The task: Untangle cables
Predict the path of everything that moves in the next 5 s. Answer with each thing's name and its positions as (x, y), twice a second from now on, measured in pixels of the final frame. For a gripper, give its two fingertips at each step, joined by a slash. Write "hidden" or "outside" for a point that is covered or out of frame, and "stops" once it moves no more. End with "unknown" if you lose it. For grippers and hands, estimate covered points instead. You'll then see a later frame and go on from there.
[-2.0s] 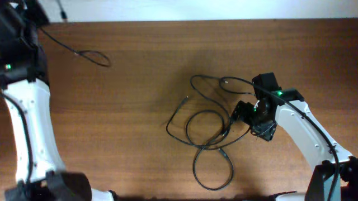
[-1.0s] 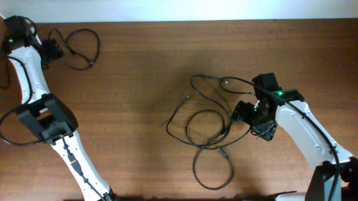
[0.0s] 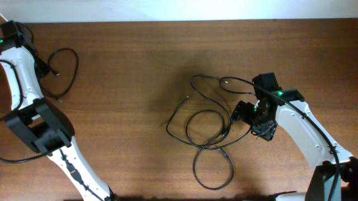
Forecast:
short black cable: (58, 74) (31, 47) hidden hidden hidden (32, 68) stops
thin black cable: (201, 112) (201, 112) (201, 112) (201, 112) (201, 112) (201, 112) (200, 113) (199, 110) (200, 108) (198, 103) (194, 94)
long black cable: (215, 147) (215, 147) (215, 147) (215, 147) (215, 147) (215, 147) (214, 147) (209, 148) (207, 148) (207, 146) (206, 142)
robot's left gripper: (27, 88)/(41, 77) (4, 43)/(18, 28) (100, 58)/(124, 48) (75, 46)/(113, 38) (69, 51)/(103, 37) (137, 114)/(162, 107) (171, 145)/(180, 135) (165, 120)/(165, 120) (165, 122)/(165, 122) (150, 122)/(150, 122) (149, 94)/(149, 94)
robot's right gripper: (233, 119)/(256, 133) (233, 119)/(256, 133) (233, 119)/(256, 133) (233, 119)/(256, 133) (233, 119)/(256, 133) (233, 119)/(256, 133) (233, 119)/(256, 133) (233, 116)/(255, 130) (205, 105)/(218, 104) (281, 83)/(294, 96) (229, 135)/(243, 138)

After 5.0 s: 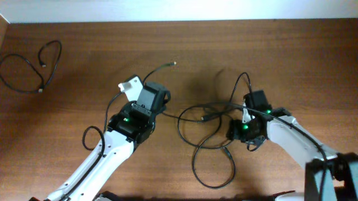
thin black cable: (196, 96) (172, 79) (176, 95) (177, 96) (178, 96) (180, 95) (179, 91) (177, 95) (157, 103) (148, 119) (145, 120)
long black cable: (207, 142) (191, 135) (189, 137) (187, 138) (188, 139) (198, 141) (227, 141) (233, 141) stops
robot's left gripper: (148, 98)/(148, 98) (122, 78)/(122, 78) (118, 88)/(118, 88) (133, 94)/(133, 94) (134, 98)/(134, 98) (107, 86)/(107, 86) (118, 73)/(118, 73) (142, 90)/(142, 90) (136, 77)/(136, 77) (150, 90)/(161, 85) (164, 93)/(164, 93)
robot's right gripper: (228, 135)/(244, 139) (223, 125)/(245, 135) (224, 125)/(246, 135) (217, 126)/(238, 132) (195, 122)/(200, 124) (220, 131)/(220, 132) (242, 124)/(262, 137) (197, 87)/(214, 86) (161, 118)/(161, 118) (163, 112)/(163, 112) (164, 115)/(165, 114)

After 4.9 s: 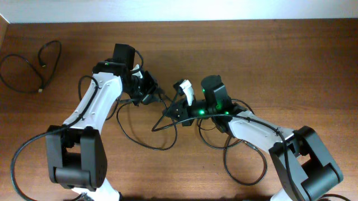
thin black cable: (149, 119) (128, 124) (130, 123) (114, 82) (91, 32) (96, 41) stops
long black cable: (233, 141) (233, 141) (233, 141) (235, 141) (237, 142) (237, 142) (237, 142) (237, 142) (237, 142) (193, 122) (109, 104)
robot's left gripper: (160, 98)/(165, 92) (137, 98)/(137, 98) (128, 109)/(136, 104) (107, 70)/(107, 70) (94, 39)/(98, 37) (81, 43)/(105, 30) (122, 60)/(150, 55) (207, 119)/(229, 136) (235, 135)/(251, 150) (205, 117)/(205, 117) (63, 96)/(63, 96)
robot's right gripper: (163, 112)/(163, 112) (174, 121)/(186, 115) (177, 122)/(190, 117) (181, 130)/(201, 124) (182, 130)/(202, 124) (182, 130)/(202, 123) (226, 105)/(249, 103) (283, 116)/(306, 133) (284, 113)/(305, 133) (283, 116)/(303, 136) (275, 120)/(295, 141)

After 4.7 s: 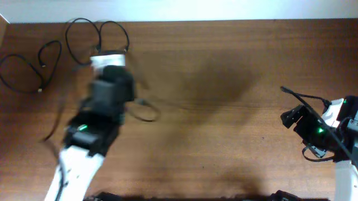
long black cable: (123, 100) (100, 107) (77, 114) (63, 118) stops
robot's left gripper: (132, 76)/(132, 76) (60, 104)/(60, 104) (56, 128)/(63, 99) (68, 131)/(93, 112) (70, 143)/(94, 122) stops
robot's right gripper: (282, 116)/(303, 136) (271, 120)/(290, 140) (271, 116)/(289, 135) (244, 118)/(258, 127) (249, 122)/(268, 130) (252, 134)/(276, 140) (245, 161)/(269, 154) (249, 188)/(275, 170) (263, 156)/(299, 140) (251, 129)/(284, 116) (248, 124)/(278, 114)

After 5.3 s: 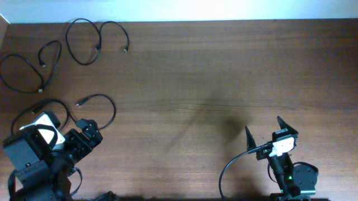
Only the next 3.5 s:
robot's left gripper: (70, 143)/(95, 122) (70, 143)/(95, 122) (70, 143)/(95, 122) (81, 140)/(108, 124) (108, 186)/(137, 189) (115, 142)/(143, 147) (102, 120)/(132, 125) (97, 123)/(127, 122)

